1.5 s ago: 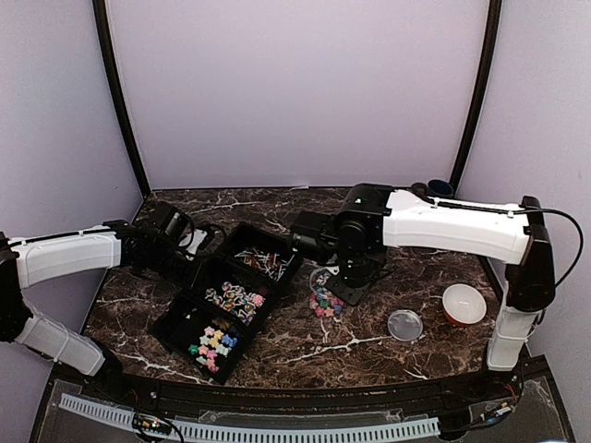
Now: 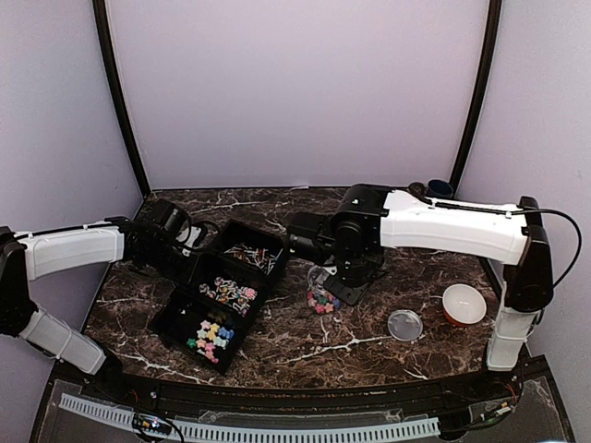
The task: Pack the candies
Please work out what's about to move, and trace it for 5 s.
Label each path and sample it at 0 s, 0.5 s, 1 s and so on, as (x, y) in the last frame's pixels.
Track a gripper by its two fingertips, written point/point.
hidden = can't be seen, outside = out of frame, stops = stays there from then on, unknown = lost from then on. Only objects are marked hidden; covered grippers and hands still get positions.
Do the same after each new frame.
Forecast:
black three-compartment candy tray: (220, 294) (224, 292) (229, 290) stops
metal scoop: (328, 274) (331, 273) (335, 272) (334, 269) (331, 265) (327, 261) (329, 267) hidden hidden hidden hidden
robot's left gripper: (199, 277)/(202, 278) (205, 268)/(208, 269) (206, 270)/(210, 270) (203, 262)/(215, 264) (229, 224)/(252, 228) (251, 237)/(273, 240) (260, 238)/(281, 242) (265, 246)/(288, 250) (259, 249)/(283, 254) (258, 253)/(282, 258) (256, 257)/(280, 262)
robot's right gripper: (354, 290)/(356, 287) (356, 290)/(358, 287) (359, 285)/(361, 282) (360, 287)/(363, 284) (365, 283)/(367, 280) (357, 281)/(359, 278) (356, 283)/(359, 280) (366, 299)/(368, 296) (358, 304)/(360, 301) (352, 293)/(354, 290) (352, 299)/(354, 295)

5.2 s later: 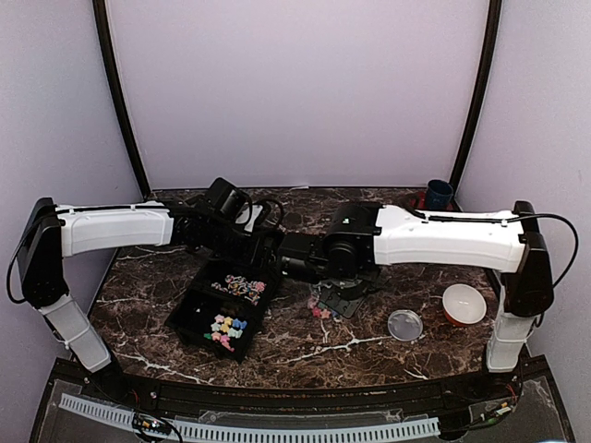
clear plastic candy jar: (324, 294) (320, 293) (317, 290) (313, 289) (310, 289) stops
metal scoop: hidden (317, 276) (314, 274) (311, 272) (308, 273) (305, 271) (303, 269) (308, 266) (311, 260) (294, 263) (290, 260)
robot's left gripper: (257, 258)/(281, 262) (255, 269)/(278, 273) (255, 267)/(278, 271) (256, 267)/(278, 270) (256, 268)/(278, 272) (256, 268)/(278, 272) (260, 269)/(282, 272) (258, 263)/(281, 266) (255, 243)/(277, 245) (269, 245)/(284, 246) (272, 250)/(284, 251)
robot's right gripper: (352, 298)/(354, 294) (343, 293)/(345, 290) (340, 290)/(342, 287) (337, 287)/(339, 284) (331, 291)/(336, 284) (327, 285)/(330, 282) (329, 285)/(331, 282) (328, 281)/(330, 278) (338, 270)/(340, 266) (323, 280)/(325, 276) (319, 275)/(321, 272)

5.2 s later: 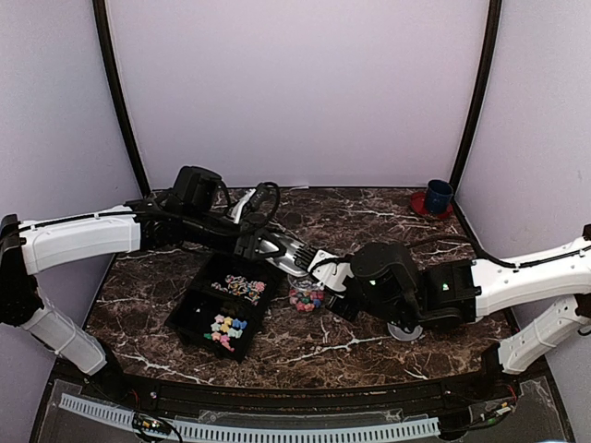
metal scoop: (289, 258) (289, 264) (289, 262) (290, 263) (289, 265) (289, 264) (290, 259) (292, 255) (275, 257) (273, 254) (274, 260)
robot's left gripper: (276, 251)/(284, 251) (281, 258)/(282, 258) (281, 257)/(282, 257) (280, 259)/(281, 258) (280, 261)/(281, 260) (280, 262)/(281, 262) (262, 250)/(271, 247) (221, 245)/(243, 246) (198, 250)/(223, 252) (199, 270)/(218, 272) (207, 277)/(212, 278)
robot's right gripper: (316, 276)/(318, 272) (315, 283)/(320, 274) (310, 276)/(317, 264) (315, 279)/(323, 266) (315, 280)/(319, 272) (314, 282)/(316, 277) (316, 277)/(319, 272) (316, 272)/(319, 268) (296, 269)/(299, 266) (291, 265)/(294, 261) (291, 270)/(294, 267)

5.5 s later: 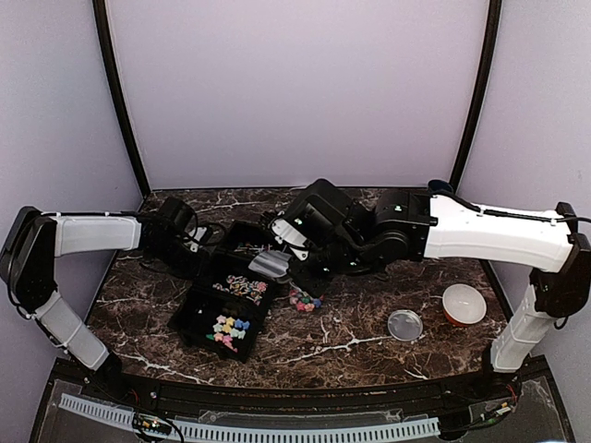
black three-compartment candy tray: (233, 290) (234, 295) (235, 297) (230, 298) (225, 306) (222, 309) (219, 311) (216, 311) (219, 303) (219, 299) (218, 297)
metal scoop: (274, 267) (270, 265) (270, 270) (267, 288) hidden hidden hidden (222, 312) (227, 299) (238, 290) (253, 275)
robot's left gripper: (209, 278)/(212, 278) (210, 287)/(212, 286) (220, 288)/(222, 287) (209, 291)/(211, 291) (206, 295)/(209, 295) (206, 295)/(209, 295) (203, 297)/(206, 298) (196, 295)/(199, 296) (196, 283)/(199, 284) (194, 281)/(197, 282) (193, 280)/(196, 281)
robot's right gripper: (291, 272)/(294, 269) (286, 267)/(289, 264) (282, 265)/(285, 262) (285, 289)/(287, 286) (274, 301)/(276, 297) (259, 308)/(260, 304) (240, 310)/(241, 306) (242, 323)/(243, 320) (249, 310)/(251, 307) (263, 305)/(265, 302) (276, 291)/(279, 288)

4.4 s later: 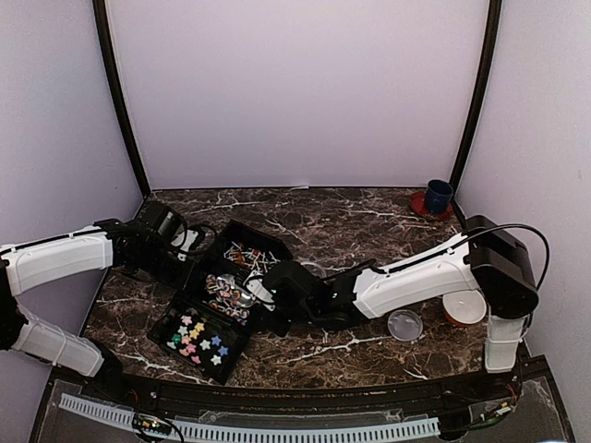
metal scoop: (236, 293) (245, 276) (286, 271) (315, 272) (318, 277) (310, 276) (307, 274) (305, 276) stops
robot's left gripper: (195, 282)/(198, 283) (192, 280)/(195, 281) (194, 281)/(197, 282) (194, 282)/(198, 283) (195, 283)/(198, 283) (195, 283)/(198, 284) (195, 285)/(198, 285) (194, 284)/(200, 285) (191, 266)/(210, 270) (202, 250)/(224, 253) (219, 249)/(241, 252)
robot's right gripper: (259, 308)/(261, 305) (270, 294)/(272, 290) (310, 283)/(313, 279) (346, 286)/(348, 282) (354, 290)/(357, 287) (352, 288)/(355, 284) (345, 283)/(347, 279) (342, 286)/(345, 283) (342, 288)/(344, 284) (342, 286)/(344, 282) (339, 282)/(341, 278)

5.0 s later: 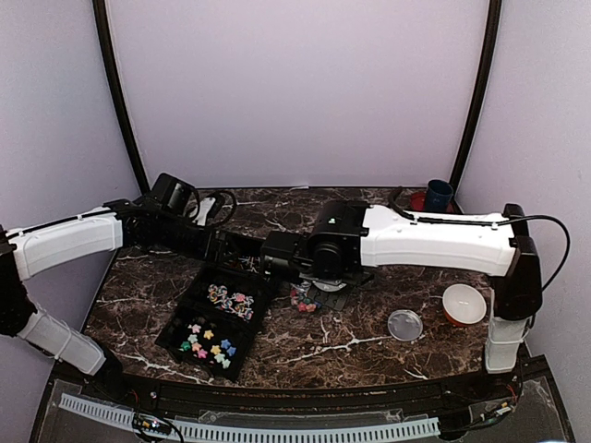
metal scoop: (301, 276) (300, 278) hidden (303, 241) (293, 252) (281, 264) (278, 265) (279, 268) stops
robot's left gripper: (217, 251)/(239, 254) (230, 244)/(251, 247) (230, 244)/(251, 247) (231, 240)/(251, 242) (245, 236)/(259, 235) (252, 247)/(263, 246) (264, 258)/(268, 258) (267, 262)/(268, 262) stops
robot's right gripper: (339, 283)/(341, 279) (335, 276)/(337, 273) (330, 284)/(331, 280) (332, 272)/(334, 268) (321, 288)/(323, 284) (308, 279)/(310, 275) (306, 278)/(307, 274) (305, 282)/(311, 269) (304, 282)/(311, 266) (306, 287)/(312, 274) (305, 285)/(307, 278)

